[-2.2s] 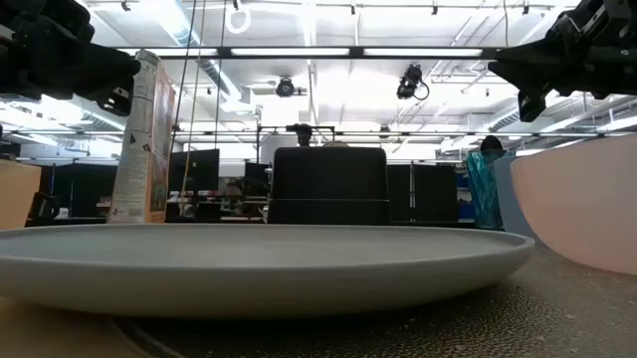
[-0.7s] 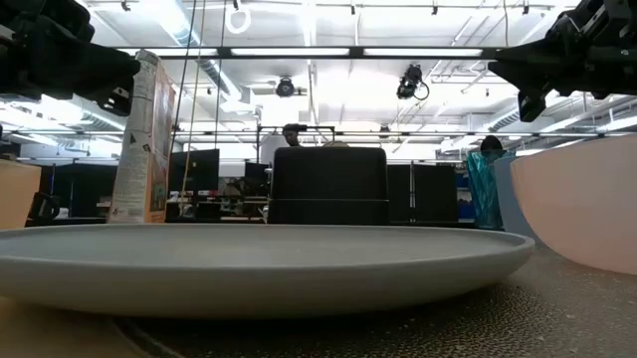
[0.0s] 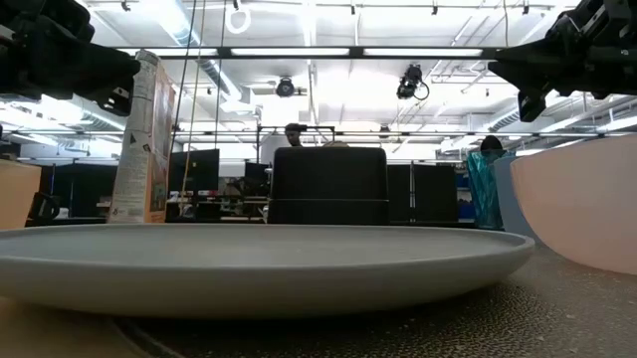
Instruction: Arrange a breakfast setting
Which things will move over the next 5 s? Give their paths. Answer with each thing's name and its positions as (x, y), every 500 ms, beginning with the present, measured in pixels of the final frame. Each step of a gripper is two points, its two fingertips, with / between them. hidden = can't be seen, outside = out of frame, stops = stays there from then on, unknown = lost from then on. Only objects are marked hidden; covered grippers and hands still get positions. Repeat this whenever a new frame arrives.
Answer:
robot's left gripper: (139, 69)/(130, 62) (139, 68)/(130, 62) (141, 31)/(133, 23) (142, 39)/(134, 30) (164, 32)/(160, 25) (166, 72)/(168, 68) (111, 119)/(124, 118) (124, 132)/(153, 138) (96, 156)/(128, 159) (111, 162)/(143, 163) (124, 151)/(154, 153)
robot's right gripper: (486, 54)/(481, 63) (486, 54)/(481, 63) (486, 54)/(481, 63) (486, 45)/(482, 54) (489, 17)/(485, 26) (460, 48)/(459, 54) (446, 61)/(446, 66) (444, 55)/(442, 59) (442, 60)/(439, 64) (431, 67)/(428, 71) (429, 67)/(426, 70)

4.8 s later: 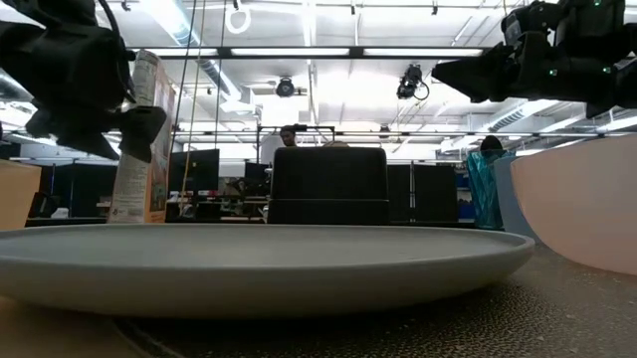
robot's left gripper: (120, 156)/(151, 158) (128, 151)/(159, 154) (120, 162)/(152, 166) (106, 175)/(138, 182) (103, 177)/(138, 183) (120, 173)/(156, 173) (103, 172)/(141, 173) (119, 178)/(156, 179) (117, 164)/(153, 169) (123, 137)/(158, 144) (124, 131)/(160, 135)
robot's right gripper: (429, 66)/(426, 70) (428, 71)/(425, 75) (428, 73)/(425, 77) (428, 74)/(424, 77) (427, 77)/(424, 81) (423, 85)/(420, 87) (422, 83)/(420, 86) (422, 83)/(420, 86) (421, 88)/(420, 91) (421, 87)/(420, 89) (423, 80)/(420, 83)

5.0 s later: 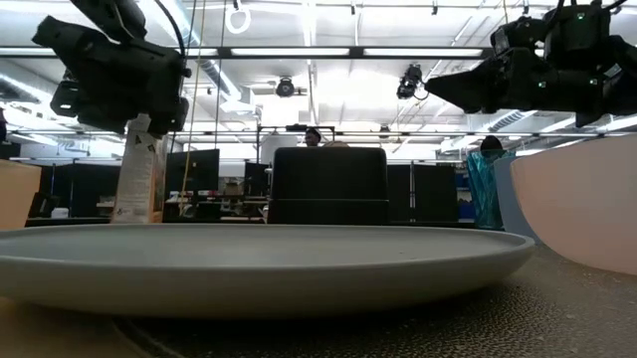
orange cereal box: (145, 147) (144, 146) (137, 146) (137, 146) (137, 146) (137, 145) (140, 145) (153, 141) (195, 125) (224, 92) (239, 80)
robot's left gripper: (124, 131)/(160, 135) (118, 158)/(153, 160) (93, 181)/(129, 184) (110, 179)/(142, 186) (111, 178)/(145, 181) (110, 181)/(142, 183) (117, 187)/(135, 189) (123, 186)/(139, 189) (165, 163)/(177, 166) (186, 115)/(196, 118) (188, 88)/(193, 86)
robot's right gripper: (423, 80)/(420, 83) (425, 74)/(421, 78) (426, 76)/(422, 80) (425, 77)/(421, 82) (436, 59)/(428, 68) (439, 77)/(430, 85) (437, 94)/(428, 99) (433, 97)/(426, 102) (431, 115)/(427, 121) (445, 116)/(438, 123) (447, 111)/(441, 117)

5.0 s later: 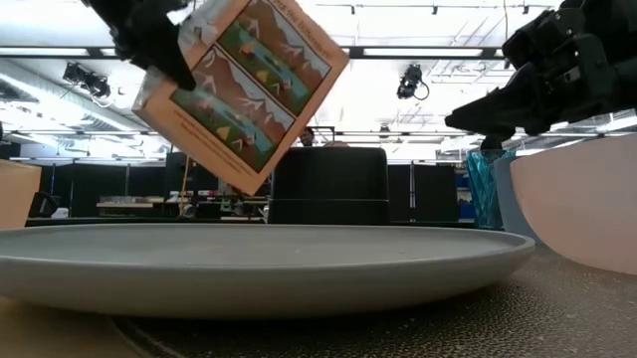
orange cereal box: (239, 80) (268, 53) (292, 36) (314, 21) (341, 12) (367, 27) (383, 38) (387, 43) stops
robot's left gripper: (188, 88)/(193, 86) (194, 63)/(191, 53) (198, 39)/(190, 28) (222, 7)/outside outside outside (258, 6)/outside (264, 15)/outside (266, 16)/outside (266, 17)/(258, 1) (268, 19)/(260, 4)
robot's right gripper: (447, 111)/(441, 117) (448, 100)/(443, 106) (471, 72)/(467, 80) (514, 16)/(506, 32) (522, 19)/(514, 34) (529, 14)/(519, 29) outside outside outside outside outside

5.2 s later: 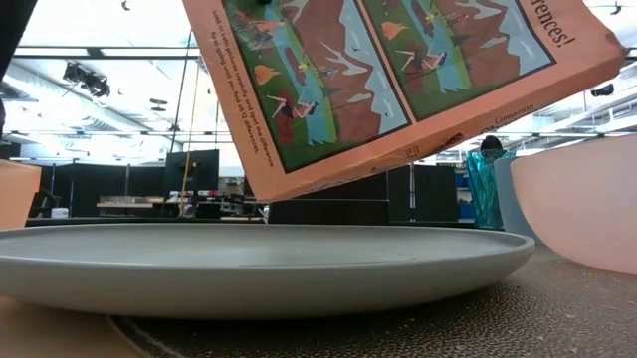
orange cereal box: (389, 47) (392, 53) (394, 60) (410, 74) (411, 82) (409, 80) (407, 80) (409, 83) (408, 80) (403, 65) (407, 41)
robot's left gripper: (269, 20)/(261, 6) (270, 21)/(262, 8) (277, 21)/(269, 8) (296, 9)/outside outside (203, 65)/(190, 55) (212, 109)/(198, 91) (241, 145)/(221, 131) (261, 112)/(241, 96) (260, 105)/(245, 94) (255, 46)/(240, 29)

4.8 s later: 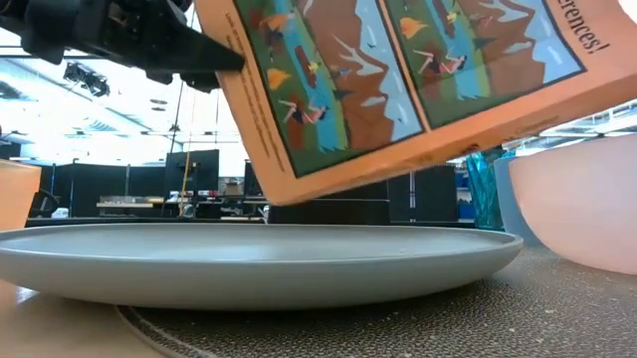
orange cereal box: (396, 50) (423, 28) (421, 29) (422, 30) (429, 27) (448, 26) (457, 30) (460, 19) (459, 21) (461, 16) (457, 16)
robot's left gripper: (256, 74)/(243, 62) (266, 20)/(251, 1) (268, 17)/outside outside outside outside outside outside outside outside outside
robot's right gripper: outside outside outside outside outside/(592, 3) outside outside outside outside outside outside/(624, 11)

